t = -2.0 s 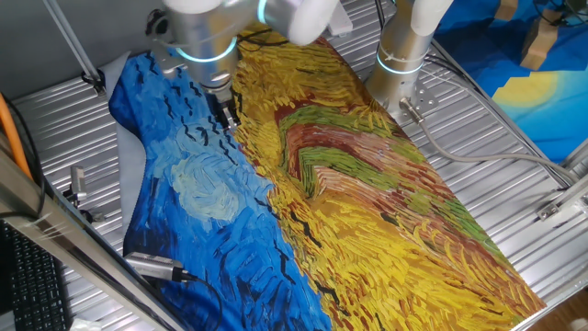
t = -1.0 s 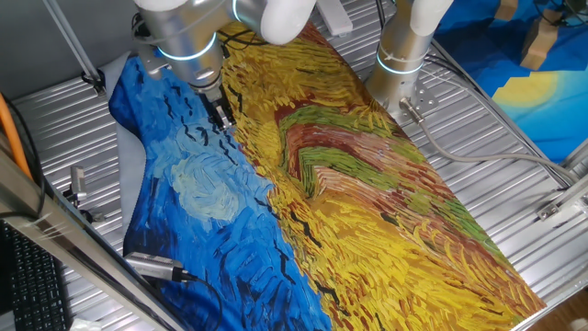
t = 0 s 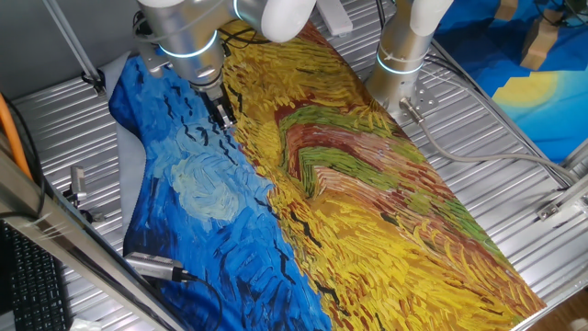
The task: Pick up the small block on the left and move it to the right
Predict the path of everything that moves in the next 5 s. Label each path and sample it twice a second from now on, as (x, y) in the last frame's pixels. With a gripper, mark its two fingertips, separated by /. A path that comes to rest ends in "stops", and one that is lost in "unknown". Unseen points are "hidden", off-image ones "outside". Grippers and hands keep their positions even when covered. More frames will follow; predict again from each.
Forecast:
robot gripper: (225, 130)/(231, 127) (225, 130)/(231, 127) (225, 130)/(231, 127) (225, 129)/(231, 126) (225, 128)/(231, 125) (225, 119)/(231, 116) (225, 110)/(231, 107) (220, 102)/(227, 99) stops

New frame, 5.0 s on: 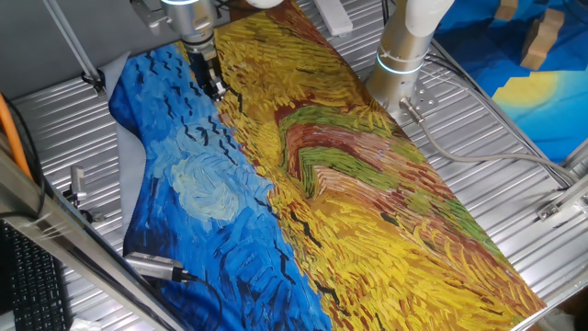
robot gripper: (218, 98)/(224, 96) (216, 99)/(222, 97) (216, 99)/(223, 97) (217, 99)/(223, 97) (218, 99)/(224, 97) (225, 99)/(231, 96) (233, 115)/(240, 112) (238, 121)/(245, 118) (236, 111)/(243, 109) (231, 99)/(237, 97) (231, 98)/(238, 96)

